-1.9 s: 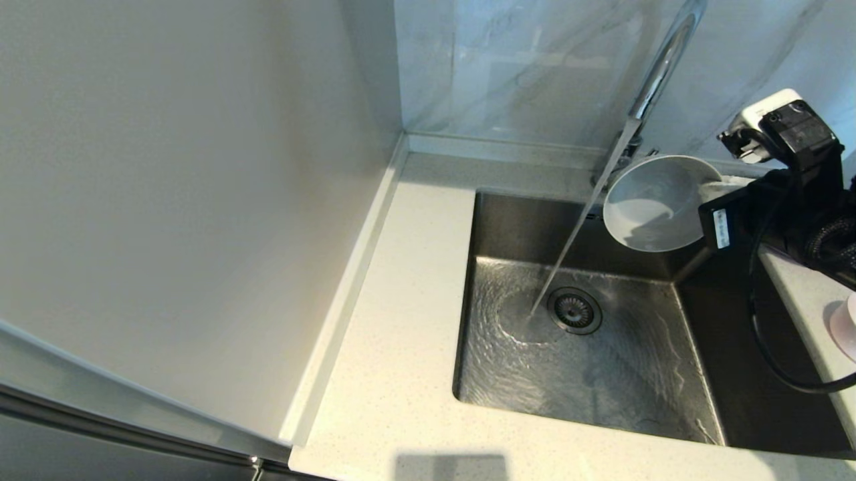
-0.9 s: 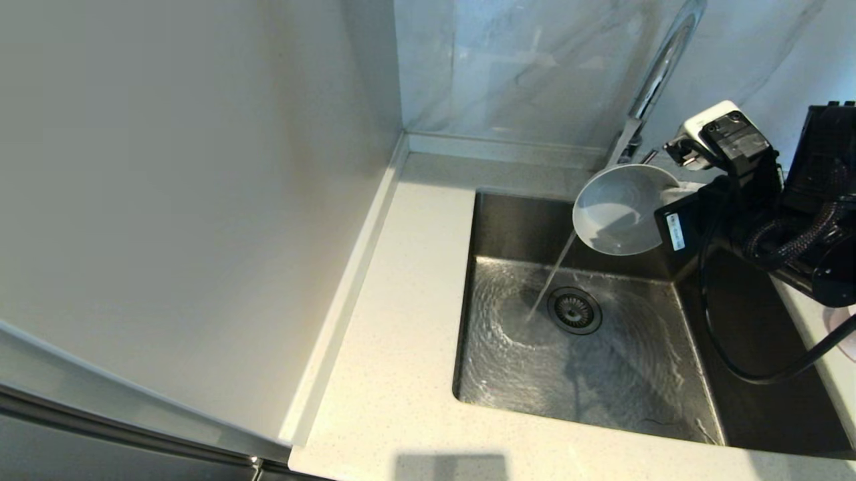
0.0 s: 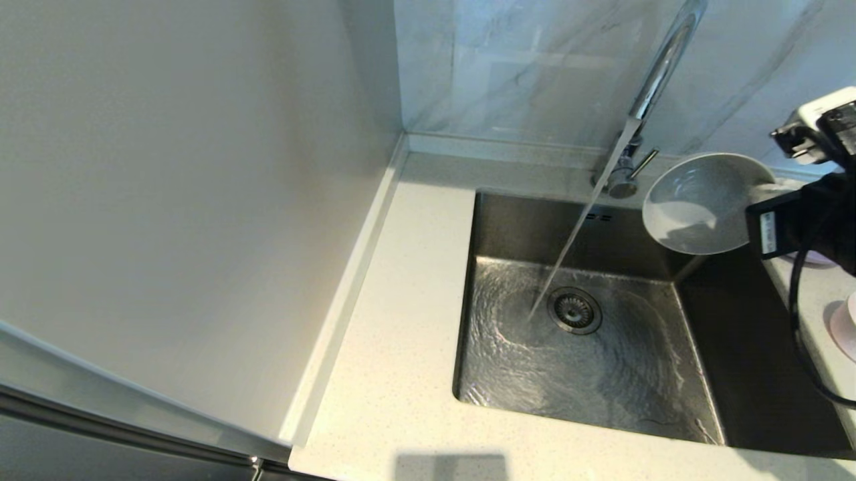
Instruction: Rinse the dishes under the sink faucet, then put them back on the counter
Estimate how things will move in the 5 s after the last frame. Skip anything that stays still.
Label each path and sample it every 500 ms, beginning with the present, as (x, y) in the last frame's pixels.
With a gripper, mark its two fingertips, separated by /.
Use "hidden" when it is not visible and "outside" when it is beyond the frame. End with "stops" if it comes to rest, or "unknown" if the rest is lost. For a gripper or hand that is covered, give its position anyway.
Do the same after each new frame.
grey bowl: (709, 203) (834, 123) (848, 226) (853, 342) hidden hidden hidden hidden hidden hidden hidden
robot's right gripper: (754, 192)/(756, 191) outside outside outside outside outside outside outside outside outside outside

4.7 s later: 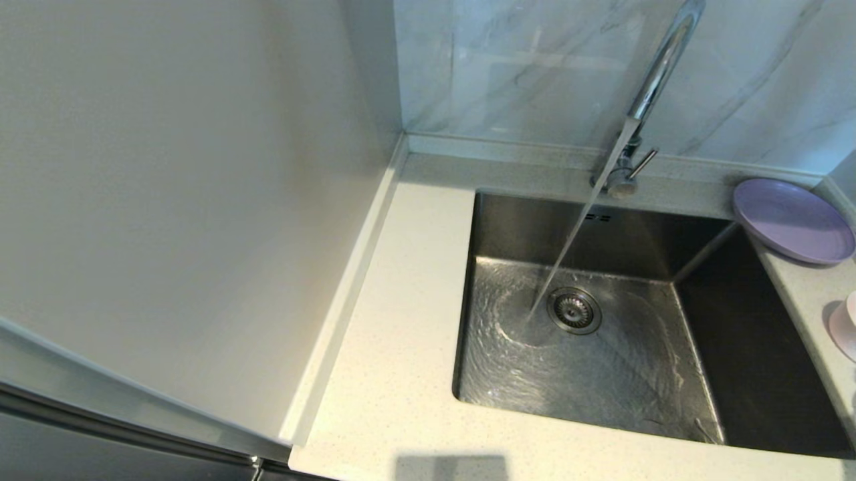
pink bowl: (851, 327) (851, 327) (851, 327) (851, 327) (851, 327) (851, 327) (851, 327) (848, 329) (855, 339) (832, 293) (810, 246)

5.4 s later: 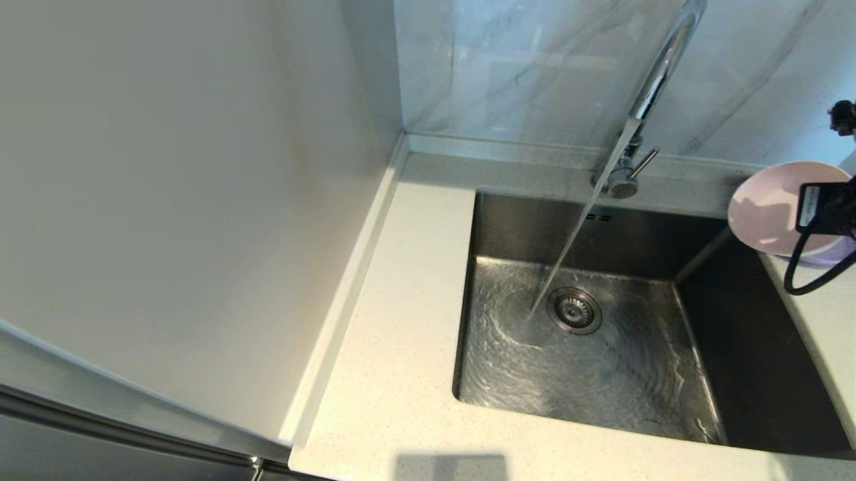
pink bowl: (792, 208) (742, 191) (686, 184) (648, 187) (635, 186) (671, 231) (762, 175) (798, 127) (823, 96) (774, 178) (726, 260)
robot's right gripper: (852, 206)/(855, 206) (794, 189)/(798, 189) (734, 180)/(738, 180) (693, 180)/(696, 179) (682, 178)/(685, 178) (719, 224)/(721, 224) (818, 173)/(822, 173) outside outside outside (768, 277)/(770, 279)

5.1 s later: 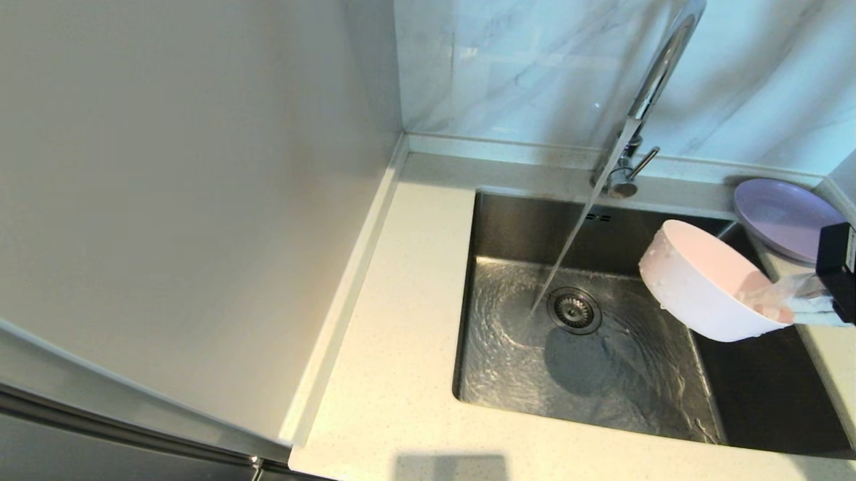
pink bowl: (713, 282) (658, 273) (650, 272) (639, 248) (630, 231) (626, 224) (673, 255) (734, 266) (797, 170) (851, 90) (855, 69)
robot's right gripper: (739, 305)/(740, 307) (667, 314)/(668, 317) (675, 311)/(676, 313) (664, 282)/(666, 284) (653, 267)/(654, 269) (650, 258)/(651, 260) (688, 276)/(689, 277) (775, 276)/(777, 277) (837, 133)/(840, 131) outside outside

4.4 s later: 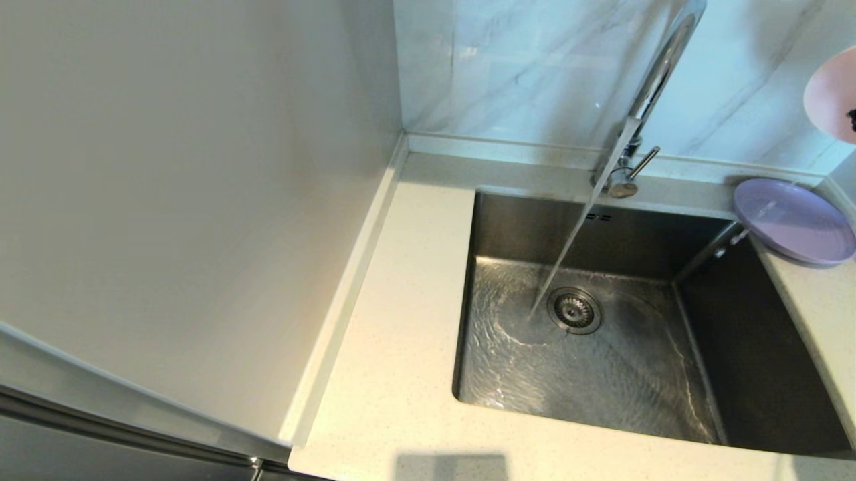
pink bowl: (851, 95) (854, 71) hidden (853, 170) (853, 209) (852, 263) hidden hidden hidden (855, 329) hidden

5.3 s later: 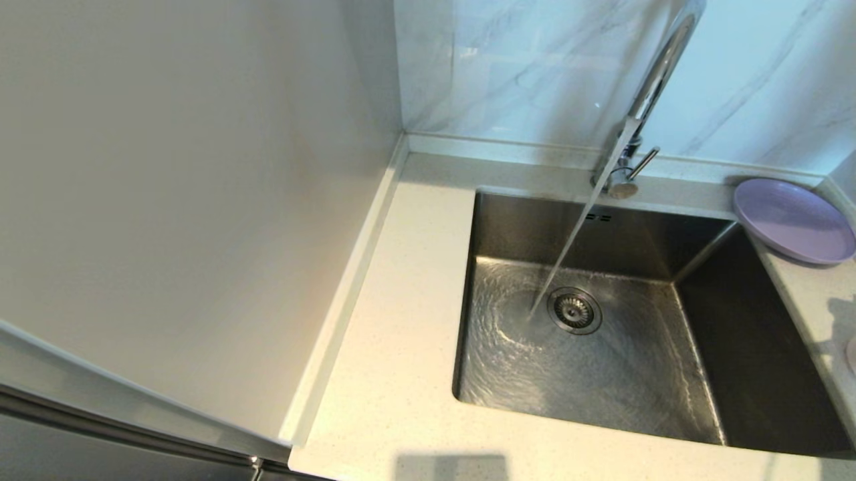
purple plate: (793, 222) (793, 222) (793, 222) (793, 222) (793, 222) (796, 221) (805, 214) (811, 206) (792, 206) (731, 218) (670, 229)
robot's right gripper: outside (847, 264)/outside (799, 266)/(849, 221) (745, 252)/(789, 208) (733, 255)/(780, 217) (743, 254)/(778, 228) (760, 237)/(762, 236) (777, 230)/(780, 228) (764, 252)/(765, 250) (664, 257)/(666, 255) (634, 262)/(635, 260)

